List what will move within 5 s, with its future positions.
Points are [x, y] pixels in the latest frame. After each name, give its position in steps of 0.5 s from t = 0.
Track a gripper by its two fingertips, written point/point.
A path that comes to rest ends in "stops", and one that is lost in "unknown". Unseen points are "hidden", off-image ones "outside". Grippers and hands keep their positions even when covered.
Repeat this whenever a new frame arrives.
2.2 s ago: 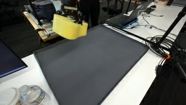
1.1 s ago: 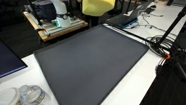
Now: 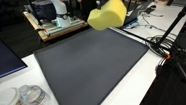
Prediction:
yellow sponge: [107, 15] [104, 32] [101, 49] [100, 54] stops
gripper: [99, 9]/[104, 9] [97, 7]/[106, 8] [96, 9]/[105, 10] [103, 14]/[111, 16] [108, 20]/[114, 23] [109, 25]/[115, 29] [106, 26]/[112, 30] [105, 26]/[111, 28] [102, 25]/[108, 25] [95, 27]/[102, 26] [84, 32]/[92, 28]

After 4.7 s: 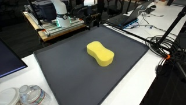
gripper: [90, 30]/[98, 27] [80, 30]/[89, 26] [65, 31]/[75, 24] [68, 40]/[79, 32] [74, 51]/[85, 41] [85, 54]/[96, 43] [102, 53]/[107, 40] [115, 48]/[112, 37] [124, 45]/[115, 36] [132, 41]/[119, 36] [132, 34]/[121, 31]

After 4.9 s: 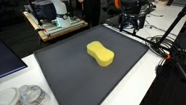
yellow sponge: [100, 54] [100, 54] [100, 54] [100, 54] [100, 54] [100, 54] [100, 54] [101, 53] [102, 52] [98, 46] [95, 33]
gripper: [133, 36]/[121, 32] [125, 28]/[119, 26] [113, 27]/[113, 25] [99, 32]/[105, 28] [93, 39]/[101, 34] [94, 40]/[102, 35] [90, 52]/[98, 46] [92, 54]/[97, 47] [94, 51]/[96, 48] [91, 43]/[92, 42] [88, 31]/[89, 31]

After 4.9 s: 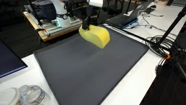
yellow sponge: [95, 36] [94, 19] [93, 1] hidden hidden hidden [91, 20] [79, 27] [73, 33] [69, 38] [68, 40]
gripper: [88, 33]/[89, 32] [86, 16]/[87, 17] outside outside outside outside outside outside outside outside outside

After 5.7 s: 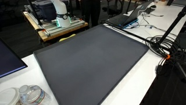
gripper: outside [87, 14]/[97, 12] [83, 21]/[92, 18] [77, 22]/[86, 20] [77, 23]/[86, 21] [79, 21]/[89, 20] [80, 20]/[89, 20] [76, 19]/[85, 20] [74, 17]/[83, 19] [69, 19]/[79, 20] [56, 22]/[64, 23]

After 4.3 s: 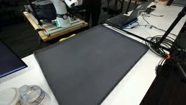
gripper: [73, 18]/[82, 19] [63, 20]/[72, 22] [51, 24]/[58, 24] [48, 28]/[54, 29] [48, 32]/[53, 33] [53, 33]/[57, 34] [56, 33]/[61, 34] [57, 33]/[61, 35] [60, 35]/[63, 37] [59, 37]/[62, 39] [61, 40]/[62, 42]

